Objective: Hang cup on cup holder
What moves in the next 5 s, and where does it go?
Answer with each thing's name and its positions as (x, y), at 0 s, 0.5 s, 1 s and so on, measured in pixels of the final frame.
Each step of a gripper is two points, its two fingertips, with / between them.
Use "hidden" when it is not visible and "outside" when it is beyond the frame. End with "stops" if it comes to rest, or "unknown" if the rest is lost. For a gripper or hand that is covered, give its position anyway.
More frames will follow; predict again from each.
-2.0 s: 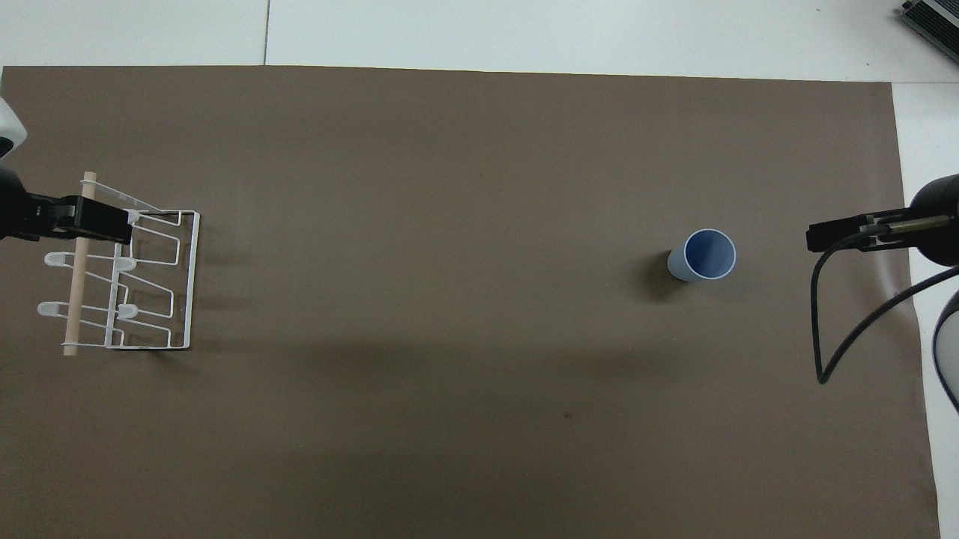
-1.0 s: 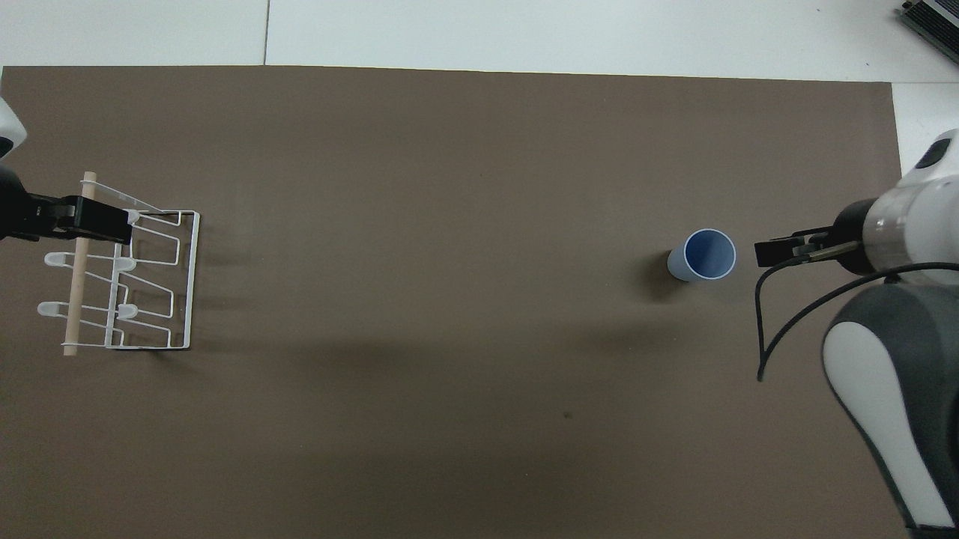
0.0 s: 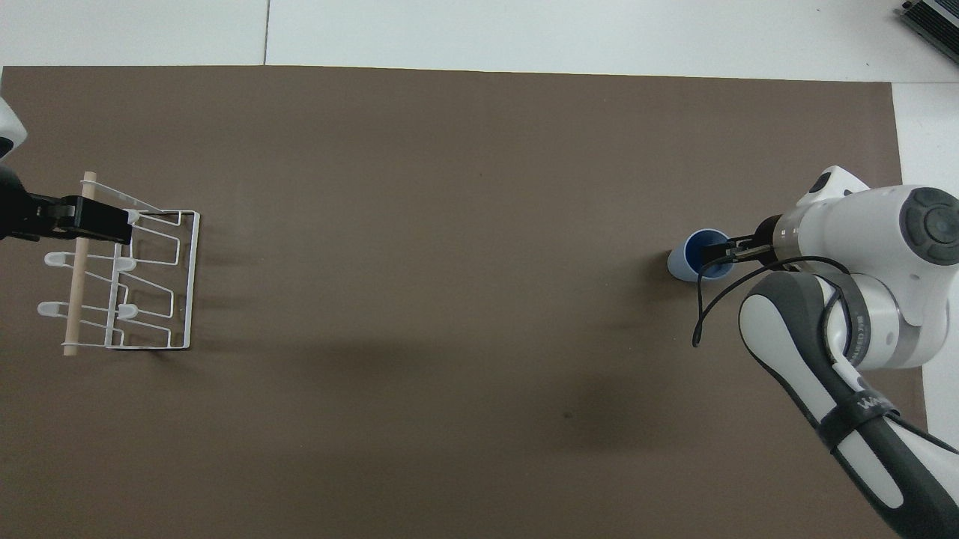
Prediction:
blue plastic cup: (701, 256) (701, 256) (702, 256) (705, 256) (722, 242) (710, 230) (589, 241) (473, 243) (381, 231) (344, 222) (342, 223)
robot's left gripper: (121, 231)/(35, 229) (121, 231)/(35, 229) (121, 231)/(35, 229) (121, 231)/(35, 229) (121, 231)/(35, 229) (130, 232)/(44, 228) (165, 250)/(95, 221) (215, 276)/(174, 212) (247, 273)/(226, 194) (268, 248)/(249, 163) (301, 252)/(284, 165)
robot's right gripper: (761, 243)/(707, 253) (759, 248)/(714, 255) (735, 252)/(725, 254) (732, 250)/(729, 251) (782, 219)/(778, 220) (721, 225)/(718, 225) (610, 244)/(606, 245) (481, 246)/(478, 246) (398, 234)/(394, 232) stops

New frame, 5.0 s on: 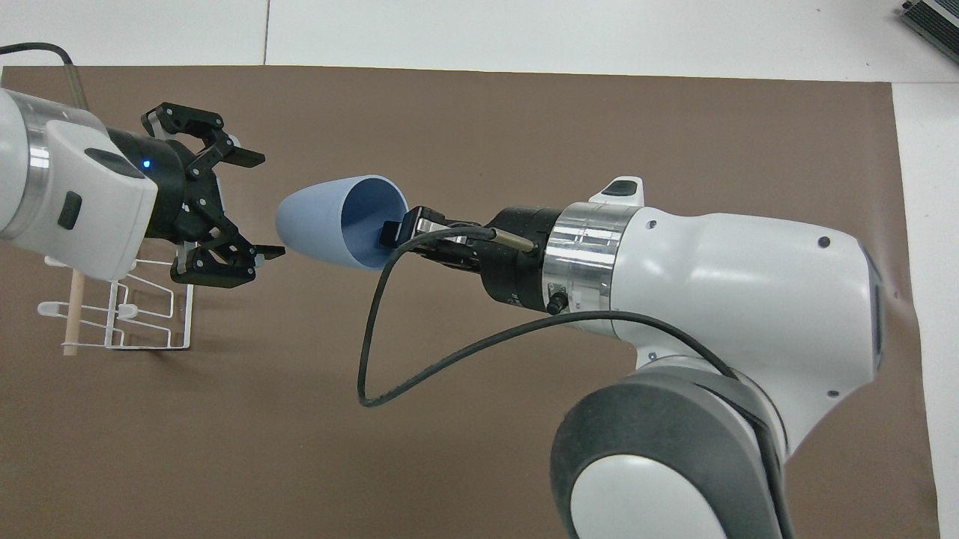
blue plastic cup: (342, 223) (345, 217) (345, 217) (347, 217) (348, 213) (341, 210) (301, 210) (223, 208) (168, 203) hidden (60, 144)
robot's left gripper: (297, 252)/(280, 165) (311, 252)/(294, 159) (319, 254)/(302, 162) (344, 252)/(331, 178) (342, 253)/(331, 179) (339, 251)/(327, 179) (294, 243)/(282, 172) (202, 242)/(193, 174) (112, 223)/(105, 159) (74, 196)/(74, 134) (54, 169)/(58, 109)
robot's right gripper: (393, 234)/(390, 232) (395, 231)/(392, 229) (395, 231)/(392, 229) (398, 227)/(395, 226) (398, 228)/(394, 226) (422, 239)/(374, 217) (506, 202)/(453, 172) (716, 181)/(653, 177) (827, 221)/(755, 227) (849, 235)/(774, 240) (846, 236)/(770, 240)

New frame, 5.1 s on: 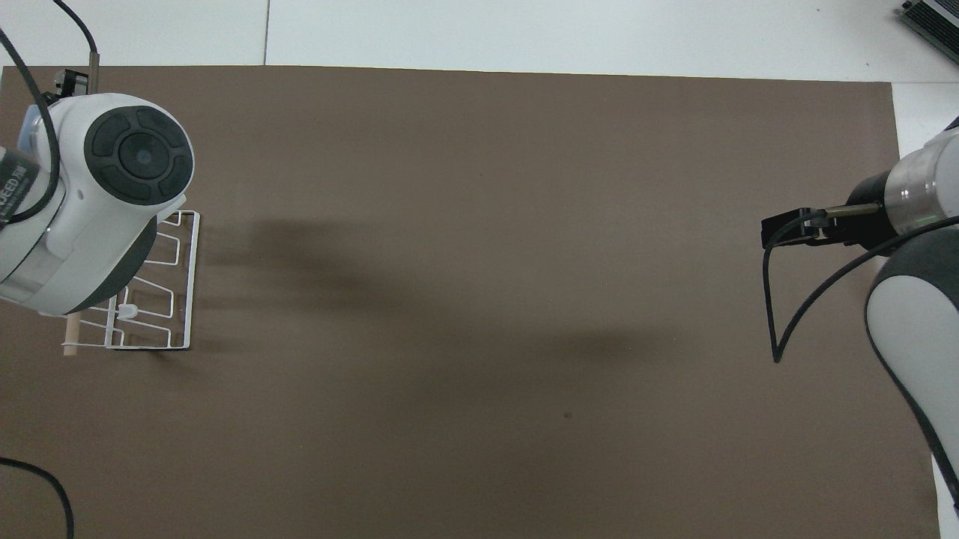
blue plastic cup: (60, 144) (65, 145) (71, 154) (68, 168) (65, 180) hidden hidden hidden hidden (156, 231) (156, 231)
robot's left gripper: (50, 166)/(54, 106) (56, 164)/(64, 106) (59, 181)/(68, 126) (45, 196)/(55, 141) (41, 210)/(49, 155) (42, 213)/(52, 158) (38, 220)/(49, 152) (31, 227)/(35, 156) (53, 248)/(30, 174) (98, 295)/(33, 246) (139, 300)/(62, 274)
robot's right gripper: (844, 237)/(768, 239) (838, 239)/(762, 241) (837, 249)/(761, 247) (866, 250)/(790, 244) (876, 249)/(800, 244) (895, 249)/(819, 245) stops

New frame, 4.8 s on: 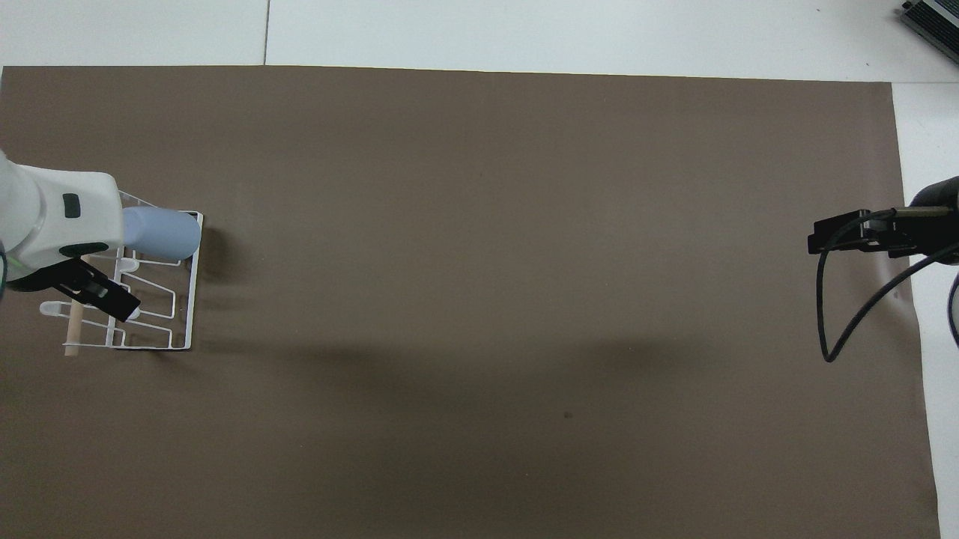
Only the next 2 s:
robot's left gripper: (132, 305)/(56, 276) (142, 291)/(64, 267) (88, 270)/(6, 255) (51, 252)/outside (34, 244)/outside

